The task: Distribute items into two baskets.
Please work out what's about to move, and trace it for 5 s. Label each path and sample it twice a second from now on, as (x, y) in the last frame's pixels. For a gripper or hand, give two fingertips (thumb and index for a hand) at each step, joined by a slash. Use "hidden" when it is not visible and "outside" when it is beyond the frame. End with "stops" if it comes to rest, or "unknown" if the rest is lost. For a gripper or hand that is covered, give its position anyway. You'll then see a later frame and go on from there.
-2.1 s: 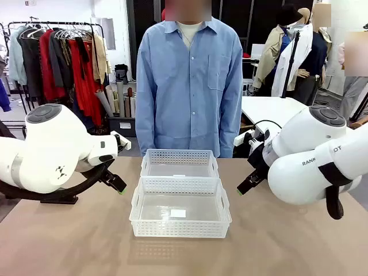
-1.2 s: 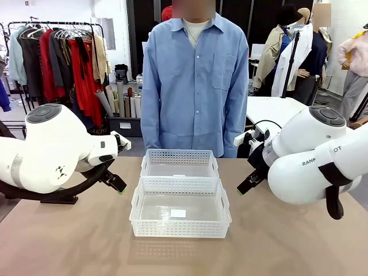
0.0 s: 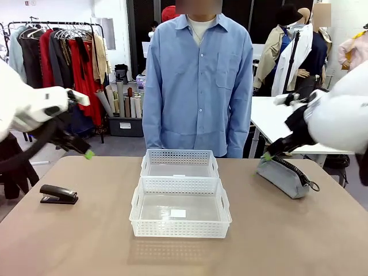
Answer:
hand on the right: outside outside outside (233, 139)/(231, 144) (252, 129)/(267, 136) (254, 135)/(272, 145) (250, 136)/(270, 146) (247, 134)/(267, 144) (247, 133)/(266, 141) (248, 133)/(267, 144) (248, 134)/(268, 144)
robot's left gripper: (89, 157)/(69, 149) (37, 142)/(18, 138) (26, 129)/(9, 125) (18, 125)/(3, 120) (15, 124)/(1, 119) (20, 117)/(7, 112) stops
robot's right gripper: (288, 152)/(267, 157) (325, 134)/(305, 134) (345, 130)/(329, 128) (358, 130)/(345, 128) (361, 131)/(347, 128) (360, 130)/(347, 126) (360, 131)/(348, 127) (361, 132)/(348, 128) (361, 131)/(348, 128) (352, 134)/(339, 132) (322, 136)/(308, 137)

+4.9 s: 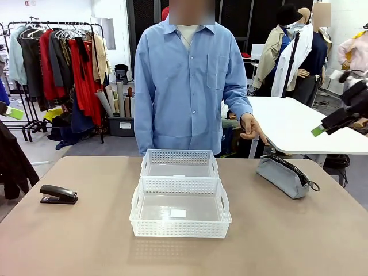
robot's right gripper: (326, 135)/(312, 135) (320, 143)/(307, 147) (318, 152)/(305, 156) (308, 156)/(296, 161) (302, 164)/(290, 169) (298, 170)/(287, 176) (297, 171)/(286, 176) (297, 171)/(286, 176) (295, 172)/(285, 178) (291, 171)/(281, 178) (288, 173)/(281, 177)

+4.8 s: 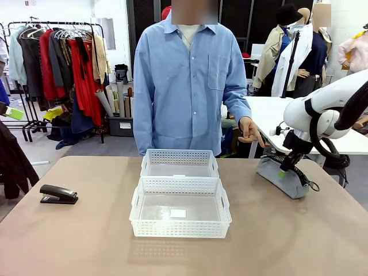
gray zippered pouch: (284, 177) (284, 176) (284, 176) (284, 173) (281, 159) (288, 143) (300, 137) (304, 138) stops
robot's right gripper: (289, 172)/(281, 177) (286, 175)/(283, 177) (285, 177)/(284, 178) (282, 174)/(282, 175) (279, 161)/(278, 162) (286, 144)/(286, 144) (297, 138)/(297, 139) (302, 141)/(302, 141) stops

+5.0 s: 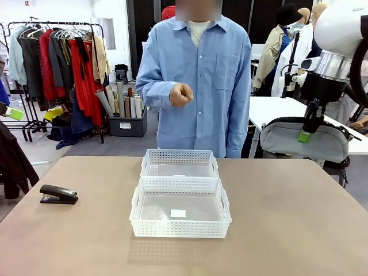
gray zippered pouch: (305, 139) (305, 139) (304, 139) (303, 142) (299, 154) (282, 162) (265, 169) (269, 169) (272, 168) (297, 168) (308, 168)
hand on the left: (192, 98)/(187, 100) (192, 121)/(179, 126) (189, 122)/(178, 127) (187, 122)/(177, 128) (188, 124)/(177, 130) (189, 126)/(179, 133) (190, 128)/(181, 135) (195, 111)/(184, 108) (199, 95)/(188, 80) (201, 83)/(189, 59) (201, 85)/(190, 62)
robot's right gripper: (301, 141)/(301, 142) (301, 141)/(301, 142) (301, 141)/(301, 142) (300, 144)/(300, 144) (296, 158)/(296, 158) (282, 168)/(282, 169) (262, 170)/(262, 171) (240, 177)/(241, 178) (229, 182)/(229, 183) (286, 169)/(287, 170) (309, 168)/(310, 169)

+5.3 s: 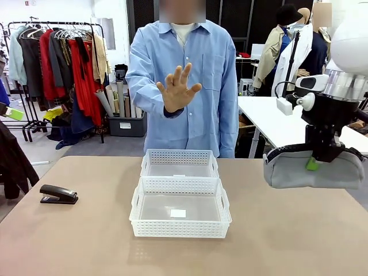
gray zippered pouch: (315, 167) (315, 167) (315, 167) (315, 167) (312, 166) (297, 161) (270, 155) (242, 149) (221, 145) (208, 144) (200, 146)
hand on the left: (201, 86)/(190, 64) (202, 87)/(193, 67) (194, 112)/(187, 116) (190, 121)/(182, 130) (187, 129)/(178, 141) (186, 129)/(177, 142) (189, 129)/(180, 142) (192, 129)/(183, 142) stops
robot's right gripper: (309, 169)/(310, 170) (309, 169)/(310, 170) (309, 169)/(310, 170) (309, 169)/(310, 170) (309, 169)/(310, 170) (293, 164)/(294, 165) (260, 154)/(261, 155) (235, 149)/(236, 150) (219, 147)/(219, 148) (206, 146)/(206, 147) (198, 148)/(198, 149)

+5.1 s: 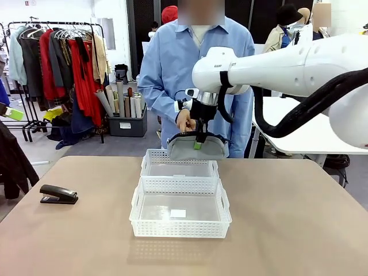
gray zippered pouch: (198, 147) (186, 154) (184, 160) (185, 165) (185, 168) stops
hand on the left: (194, 129)/(183, 141) (190, 130)/(181, 142) (180, 140)/(175, 145) outside outside outside outside outside outside outside outside
robot's right gripper: (195, 149)/(195, 149) (185, 155)/(185, 156) (184, 161)/(184, 162) (184, 166)/(184, 167) (184, 170)/(184, 171) (184, 168)/(184, 171) (185, 152)/(187, 160) (188, 147)/(191, 155) stops

